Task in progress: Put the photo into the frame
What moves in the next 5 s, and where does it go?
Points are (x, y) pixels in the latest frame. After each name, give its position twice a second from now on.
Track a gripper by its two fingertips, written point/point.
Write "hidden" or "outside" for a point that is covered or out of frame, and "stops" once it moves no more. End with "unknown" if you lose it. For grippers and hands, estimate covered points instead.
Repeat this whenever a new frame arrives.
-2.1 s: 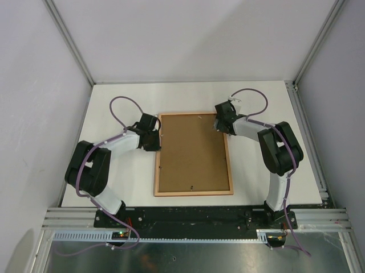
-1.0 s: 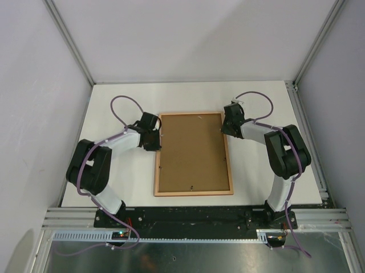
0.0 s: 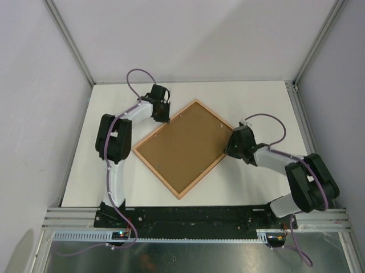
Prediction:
robot's left gripper: (165, 122)/(168, 122) (151, 113)/(164, 111) (135, 166)/(147, 156) (137, 166)/(148, 154) (139, 163)/(150, 152) (140, 153)/(151, 145) (139, 151)/(151, 143) (139, 156)/(147, 149) (141, 153)/(144, 151) (139, 153)/(147, 147) (140, 153)/(148, 146)
robot's right gripper: (225, 151)/(229, 153) (219, 154)/(231, 157) (222, 123)/(238, 123) (222, 126)/(236, 126) (221, 130)/(233, 130) (229, 135)/(231, 135) (230, 139)/(233, 140) stops

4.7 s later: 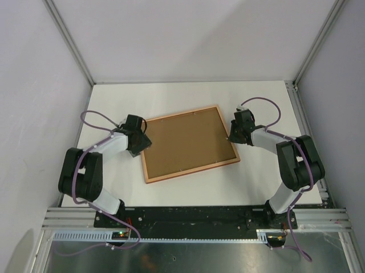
robot's left gripper: (140, 153)/(148, 146) (141, 150)/(144, 148) (142, 148)/(142, 148) (133, 145)/(147, 139) (145, 145)/(160, 141) (158, 147)/(173, 146) (174, 155)/(189, 159) (186, 156)/(201, 163) (192, 157)/(206, 168) stops
robot's right gripper: (230, 140)/(232, 140) (230, 140)/(232, 140) (230, 140)/(232, 140) (230, 140)/(232, 140) (228, 144)/(237, 145) (230, 150)/(236, 151) (232, 153)/(235, 153) (234, 156)/(236, 156) (236, 159)/(238, 159) stops

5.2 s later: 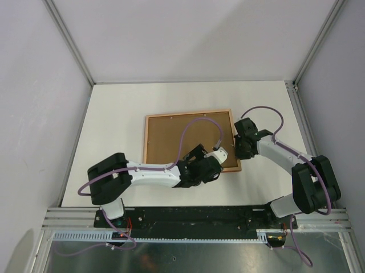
wooden picture frame with photo: (190, 143) (189, 142) (188, 139) (189, 137) (187, 134) (185, 130) (185, 125) (194, 117) (200, 113) (191, 116) (176, 115)
robot's left gripper: (194, 155)/(207, 169) (195, 157)/(208, 172) (189, 158)/(200, 173) (187, 154)/(196, 165) (190, 157)/(191, 159) (188, 155)/(190, 157) (191, 149)/(193, 151) (198, 131)/(200, 134) (204, 121)/(207, 124) (199, 106)/(203, 109) (177, 92)/(181, 94)
robot's right gripper: (237, 158)/(239, 158) (236, 156)/(238, 156) (235, 153)/(237, 153) (235, 152)/(236, 152) (233, 148)/(235, 148) (230, 144)/(242, 145) (251, 123)/(269, 129) (272, 118)/(288, 128) (267, 114)/(282, 124) (256, 119)/(270, 129) (246, 125)/(260, 133)

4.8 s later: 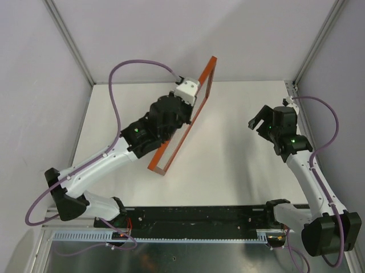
wooden picture frame with photo: (185, 118) (164, 112) (170, 123) (180, 134) (184, 140) (185, 145) (185, 146) (185, 146) (185, 146) (188, 144) (194, 140)
robot's left gripper: (189, 100)/(193, 101) (161, 85)/(164, 85) (153, 95)/(155, 94) (158, 112)/(159, 111) (159, 127)/(162, 124) (158, 130)/(165, 123) (149, 130)/(160, 123) (143, 134)/(143, 134) (144, 150)/(144, 150) (152, 154)/(152, 154) (171, 163)/(171, 163)
robot's right gripper: (250, 122)/(264, 131) (243, 128)/(257, 136) (237, 134)/(251, 141) (229, 140)/(243, 146) (224, 142)/(238, 148) (222, 143)/(235, 149) (221, 144)/(234, 150) (232, 149)/(232, 149) (229, 154)/(229, 154) (225, 138)/(225, 138) (223, 118)/(223, 118)

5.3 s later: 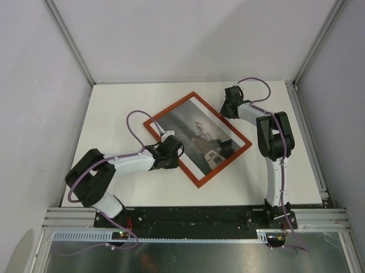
robot's left gripper: (176, 165)/(176, 165) (175, 160)/(175, 160) (154, 120)/(154, 120) (152, 108)/(152, 108) (155, 112)/(155, 112) (153, 117)/(153, 117) (146, 131)/(146, 131) (145, 141)/(145, 141) (146, 145)/(146, 145) (146, 146)/(146, 146) (147, 138)/(147, 138)
robot's right gripper: (222, 115)/(222, 115) (225, 116)/(225, 116) (239, 133)/(239, 133) (239, 165)/(239, 165) (234, 174)/(234, 174) (231, 162)/(231, 162) (238, 146)/(238, 146) (238, 138)/(238, 138) (238, 135)/(238, 135) (238, 135)/(238, 135) (240, 137)/(240, 137)

